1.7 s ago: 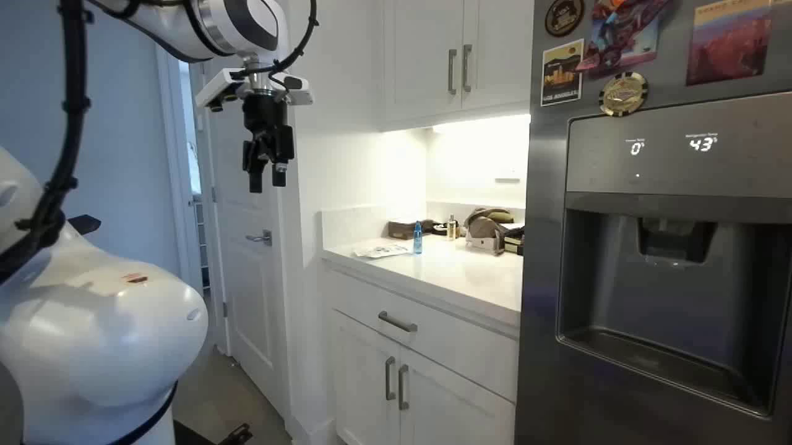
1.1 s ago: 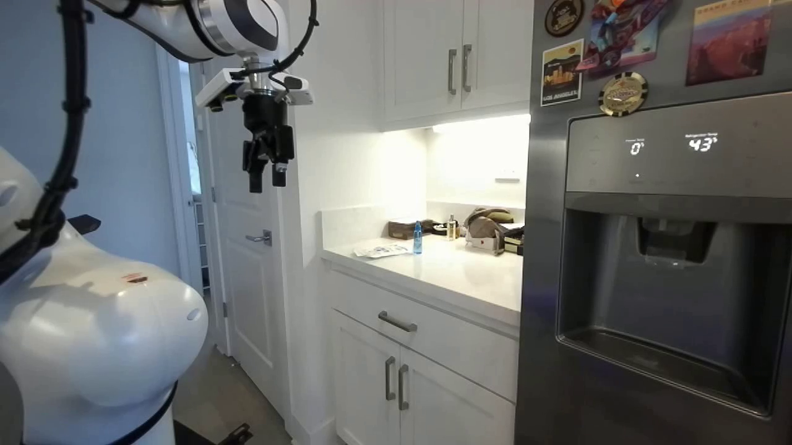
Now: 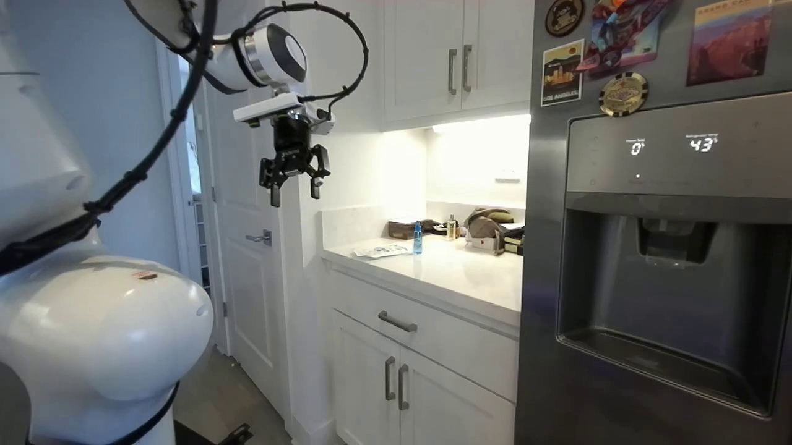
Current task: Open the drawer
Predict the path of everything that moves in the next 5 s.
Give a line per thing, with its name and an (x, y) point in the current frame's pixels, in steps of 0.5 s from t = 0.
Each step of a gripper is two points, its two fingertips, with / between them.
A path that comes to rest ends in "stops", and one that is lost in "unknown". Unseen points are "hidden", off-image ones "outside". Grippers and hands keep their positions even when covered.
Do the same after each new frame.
gripper: (315, 200)/(278, 207) (320, 205)/(284, 211) (316, 227)/(294, 227) (334, 257)/(324, 252) (340, 266)/(341, 257) (339, 274)/(351, 261) (359, 284)/(376, 268) (356, 310)/(376, 293) (352, 320)/(371, 304) (345, 318)/(364, 301) (346, 319)/(363, 299)

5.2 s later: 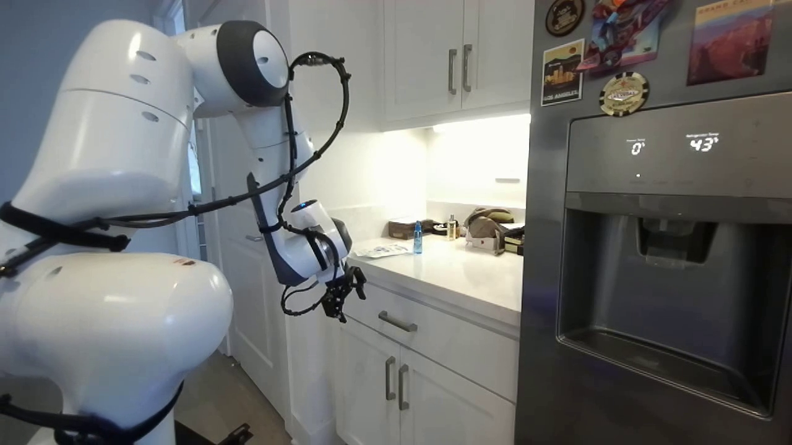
gripper: (345, 320)/(362, 299) (357, 312)/(374, 289) (350, 341)/(369, 318) (355, 349)/(373, 323) (359, 324)/(374, 299) (369, 329)/(383, 304) (383, 334)/(396, 309) (386, 336)/(399, 311) (386, 336)/(399, 311) (390, 330)/(399, 311) (393, 324)/(395, 319)

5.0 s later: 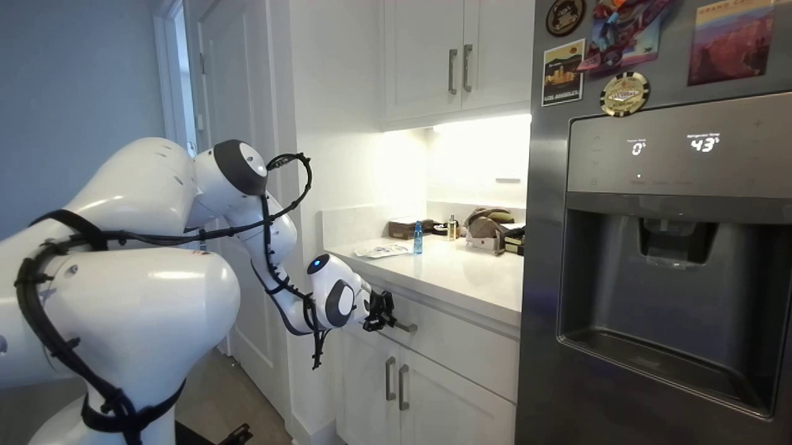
white drawer with metal handle: (423, 330) (423, 330) (422, 332) (420, 335) (416, 341) (411, 348) (408, 353) stops
gripper: (393, 324)/(395, 319) (393, 324)/(395, 320) (392, 324)/(394, 320) (387, 327)/(389, 323) (379, 331)/(381, 327) (359, 341)/(362, 337) (349, 347)/(352, 343) (348, 350)/(351, 346) (347, 350)/(351, 346) (339, 361)/(349, 348) (327, 374)/(348, 349)

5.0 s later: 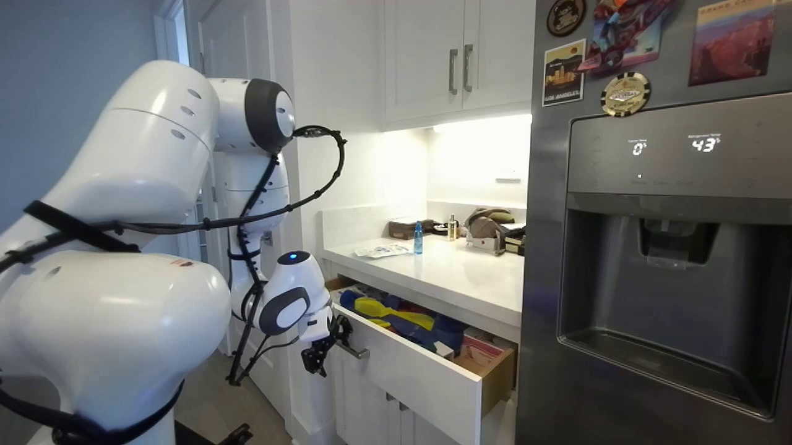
white drawer with metal handle: (406, 356) (406, 356) (403, 358) (401, 360) (398, 363) (395, 366) (395, 366) (394, 366) (392, 369) stops
gripper: (327, 374)/(348, 349) (328, 372)/(347, 349) (333, 362)/(342, 351) (330, 364)/(339, 353) (324, 367)/(333, 355) (316, 371)/(326, 359) (307, 379)/(325, 359) (299, 385)/(325, 360) (295, 387)/(322, 361) (290, 390)/(317, 363) (299, 386)/(322, 355)

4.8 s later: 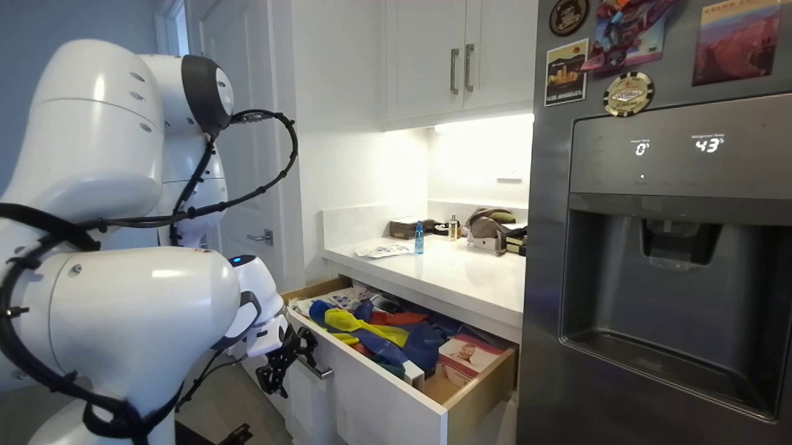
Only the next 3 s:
gripper: (288, 394)/(314, 364) (312, 368)/(334, 337) (319, 370)/(341, 339) (323, 366)/(344, 337) (329, 355)/(351, 327) (328, 342)/(350, 315) (325, 335)/(348, 309)

